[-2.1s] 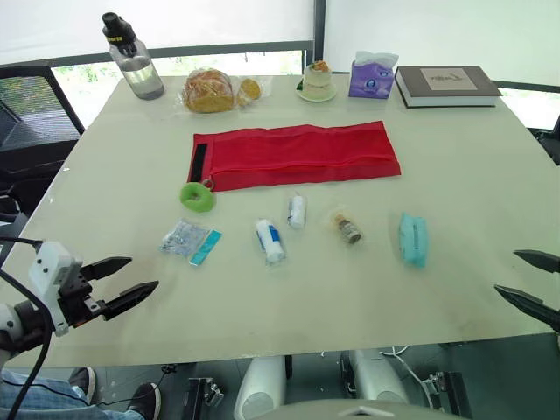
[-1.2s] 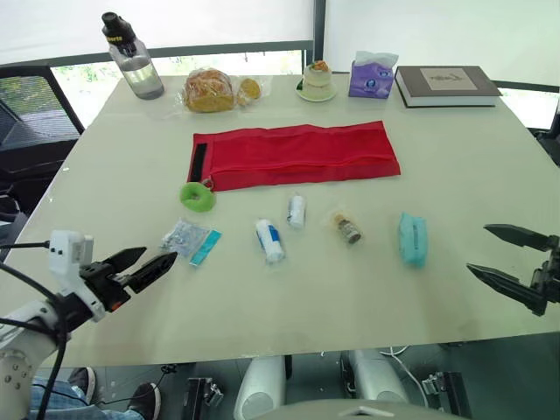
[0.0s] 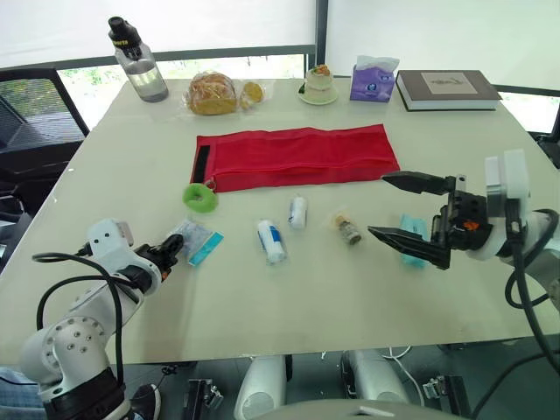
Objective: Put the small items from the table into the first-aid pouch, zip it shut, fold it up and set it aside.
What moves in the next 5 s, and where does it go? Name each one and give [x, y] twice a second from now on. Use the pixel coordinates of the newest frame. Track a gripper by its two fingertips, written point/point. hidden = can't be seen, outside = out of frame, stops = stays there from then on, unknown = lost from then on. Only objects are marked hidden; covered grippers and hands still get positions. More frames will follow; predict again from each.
red first-aid pouch with green zip ring: [294, 157] [294, 157] [294, 157] [294, 157] [290, 155] [289, 155] [289, 155] [289, 155] [292, 155] [297, 155] [312, 156]
clear packet with teal strip: [194, 242] [194, 238] [254, 193] [326, 182] [344, 180] [345, 179] [352, 181] [355, 185] [356, 188] stops
left gripper: [180, 234]/[183, 241] [179, 230]/[182, 234] [245, 181]/[245, 186] [320, 168]/[320, 172] [340, 166]/[339, 170] [341, 166]/[340, 170] [278, 146]/[299, 160] [203, 134]/[238, 171] [186, 134]/[221, 180] [199, 140]/[228, 176] [217, 144]/[243, 176]
right gripper: [381, 177]/[367, 228] [378, 176]/[364, 226] [366, 177]/[348, 221] [356, 182]/[323, 201] [347, 181]/[336, 186] [344, 180]/[340, 183] [349, 182]/[345, 184] [352, 186]/[347, 188] [352, 189]/[348, 190] stops

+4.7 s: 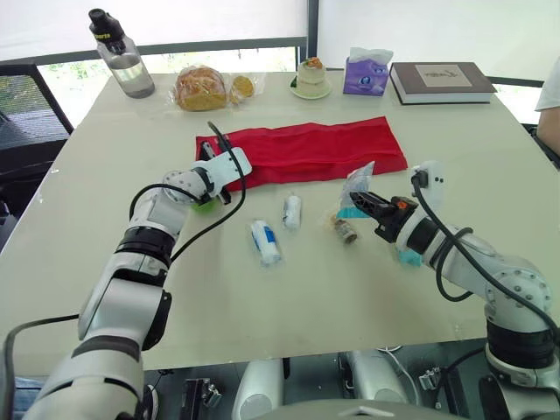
red first-aid pouch with green zip ring: [299, 155] [320, 156] [341, 157] [361, 158] [366, 158] [368, 157] [369, 157] [366, 154] [361, 151] stops
clear packet with teal strip: [356, 192] [353, 191] [350, 190] [347, 189] [331, 181] [324, 177] [318, 176] [312, 181] stops
small white bandage roll: [291, 212] [294, 213] [298, 213] stops
left gripper: [205, 142]/[231, 175] [225, 145]/[251, 176] [244, 149]/[271, 177] [264, 152]/[291, 178] [269, 152]/[294, 176] [273, 149]/[297, 174] [276, 144]/[299, 171] [274, 136]/[300, 171] [274, 143]/[303, 174] [276, 142]/[307, 176] [271, 132]/[310, 173]
right gripper: [353, 192]/[349, 193] [351, 190]/[347, 192] [348, 189]/[344, 191] [346, 188]/[342, 190] [330, 179]/[326, 181] [325, 173]/[320, 176] [320, 172]/[316, 175] [312, 177]/[309, 179] [312, 169]/[309, 172] [318, 166]/[313, 170] [315, 163]/[311, 168]

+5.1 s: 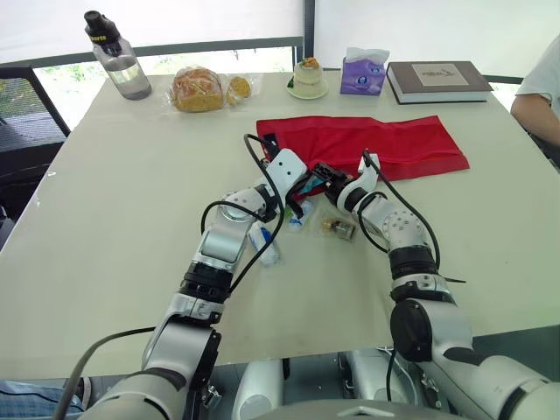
red first-aid pouch with green zip ring: [360, 150] [365, 156] [365, 157] [365, 157] [365, 157] [366, 158] [366, 157] [364, 157] [364, 157] [363, 158] [342, 163]
clear packet with teal strip: [310, 179] [312, 184] [314, 185] [318, 184] [315, 185] [315, 183] [318, 186] [322, 184] [315, 182] [308, 180] [282, 176]
left gripper: [271, 134]/[311, 174] [275, 147]/[311, 175] [302, 170]/[309, 173] [308, 169]/[309, 171] [309, 174]/[310, 176] [309, 176]/[310, 178] [308, 176]/[309, 178] [307, 175]/[308, 178] [308, 179]/[308, 182] [308, 183]/[309, 186] [280, 185]/[281, 188]
right gripper: [316, 165]/[312, 169] [315, 171]/[311, 174] [314, 176]/[311, 178] [318, 178]/[314, 181] [314, 175]/[310, 178] [313, 172]/[309, 176] [331, 178]/[326, 182] [353, 174]/[342, 181] [333, 172]/[325, 179] [313, 170]/[309, 176] [334, 174]/[323, 186]

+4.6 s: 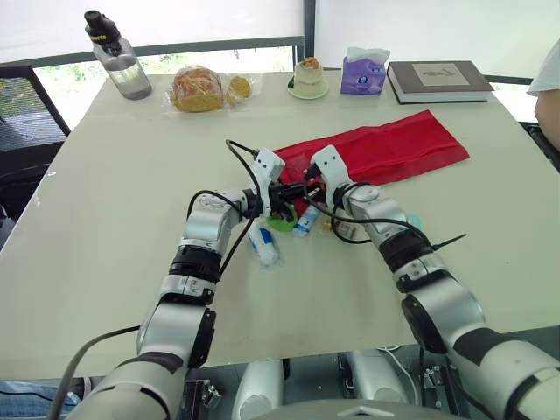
red first-aid pouch with green zip ring: [363, 158] [337, 164] [311, 170] [292, 174] [286, 176] [281, 177] [280, 177] [282, 177] stops
clear packet with teal strip: [307, 179] [275, 175] [244, 171] [222, 170] [213, 173] [208, 175] hidden hidden hidden hidden hidden
left gripper: [308, 184]/[309, 187] [273, 185]/[274, 189] [237, 186]/[238, 190] [216, 184]/[221, 191] [216, 174]/[231, 191] [228, 172]/[245, 189] [258, 180]/[264, 186] [267, 181]/[270, 185] [270, 181]/[272, 185] stops
right gripper: [309, 170]/[305, 176] [340, 175]/[328, 189] [371, 180]/[350, 202] [393, 182]/[367, 211] [402, 181]/[375, 212] [404, 181]/[376, 214] [398, 182]/[368, 216] [377, 189]/[349, 224] [351, 198]/[327, 235] [326, 207]/[305, 245] [295, 226]/[275, 256]

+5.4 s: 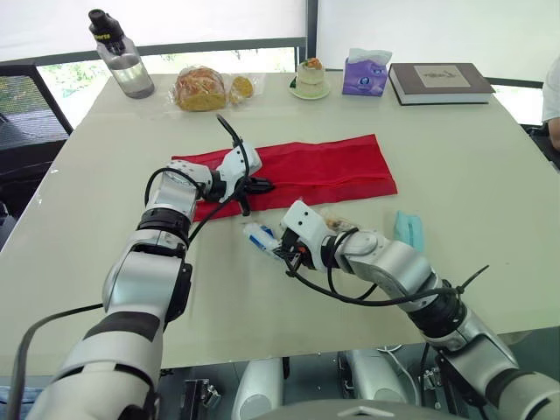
red first-aid pouch with green zip ring: [286, 177] [294, 177] [304, 176] [316, 176] [323, 178] [324, 180] [317, 178] [309, 176] [301, 175] stops
large white bandage roll with blue label: [265, 241] [303, 209] [324, 192] [315, 190] [304, 179] [303, 178] [302, 172] [293, 171] [285, 171] stops
left gripper: [274, 184]/[276, 186] [283, 182]/[284, 185] [295, 178]/[296, 182] [308, 176]/[310, 179] [313, 177]/[314, 180] [313, 177]/[314, 180] [307, 175]/[309, 178] [296, 173]/[298, 177] [287, 172]/[289, 176] stops
right gripper: [280, 243]/[272, 251] [317, 214]/[309, 220] [337, 197]/[330, 202] [324, 191]/[318, 196] [312, 179]/[307, 185] [313, 173]/[307, 187] [331, 182]/[308, 201] [387, 178]/[368, 210] [459, 171]/[445, 214] [525, 168]/[518, 216] [479, 174]/[474, 222]

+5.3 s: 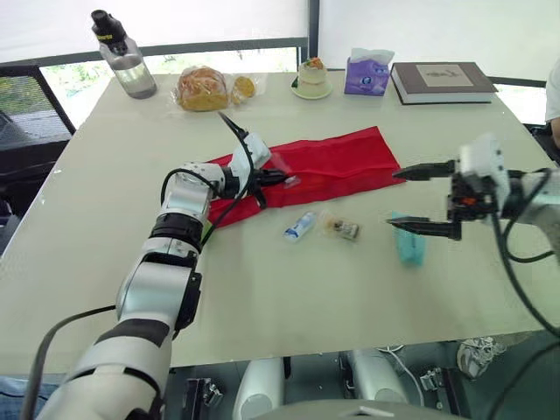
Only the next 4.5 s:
red first-aid pouch with green zip ring: [299, 174] [297, 173] [296, 173] [296, 173] [298, 173] [303, 174] [308, 176] [310, 177] stops
large white bandage roll with blue label: [283, 170] [283, 170] [283, 170] [283, 170] [286, 169] [293, 170] [299, 173] [298, 175] stops
small white bandage roll: [298, 227] [298, 227] [298, 227] [297, 217] [311, 196] [335, 183] [332, 177] [327, 177] [322, 178] [317, 177]
left gripper: [287, 174]/[289, 177] [286, 175]/[288, 178] [288, 176]/[290, 178] [287, 175]/[289, 178] [291, 174]/[292, 177] [301, 174]/[302, 178] [307, 179]/[309, 182] stops
right gripper: [392, 175]/[386, 220] [325, 185]/[323, 227] [302, 200]/[304, 236] [305, 207]/[306, 219] [324, 188]/[322, 197] [341, 178]/[339, 186] [332, 172]/[329, 179] [338, 176]/[334, 182] [343, 180]/[339, 184] [338, 180]/[333, 184]

